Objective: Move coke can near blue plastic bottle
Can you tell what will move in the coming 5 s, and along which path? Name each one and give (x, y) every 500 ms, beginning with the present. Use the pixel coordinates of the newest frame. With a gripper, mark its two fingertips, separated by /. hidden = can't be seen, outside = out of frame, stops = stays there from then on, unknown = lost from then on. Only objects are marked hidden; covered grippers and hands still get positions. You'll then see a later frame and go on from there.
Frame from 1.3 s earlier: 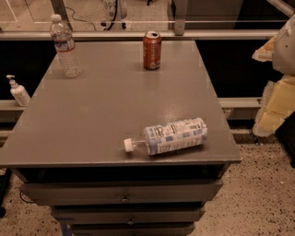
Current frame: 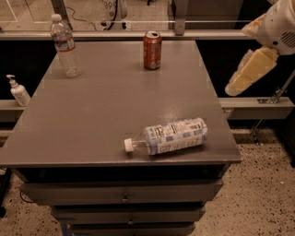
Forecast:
red coke can: (152, 51) (152, 51) (152, 51) (152, 51) (152, 51) (152, 51) (152, 51) (152, 51) (153, 50) (154, 49) (159, 51)
white gripper with yellow fingers: (230, 92)/(243, 30) (213, 83)/(233, 28) (197, 74)/(223, 26) (181, 67)/(211, 25) (165, 63)/(197, 29) (152, 60)/(182, 32) (144, 58)/(173, 34) (143, 56)/(167, 35) (144, 52)/(158, 38) (146, 49)/(152, 40) (151, 51)/(158, 42)

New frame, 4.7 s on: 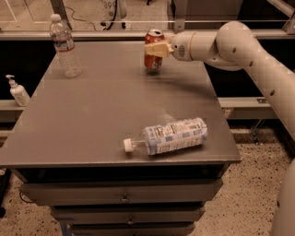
red coke can: (154, 49) (161, 52) (170, 60) (180, 70) (190, 80) (200, 88) (205, 95) (207, 99) (206, 99) (201, 102) (199, 103)
white gripper with yellow fingers: (146, 49)/(153, 40) (153, 53)/(160, 43) (164, 61)/(170, 49) (176, 72)/(181, 57) (188, 83)/(192, 66) (198, 92)/(203, 73) (204, 100)/(208, 80) (206, 104)/(210, 83) (205, 104)/(209, 83) (210, 111)/(198, 79) (223, 111)/(206, 72)

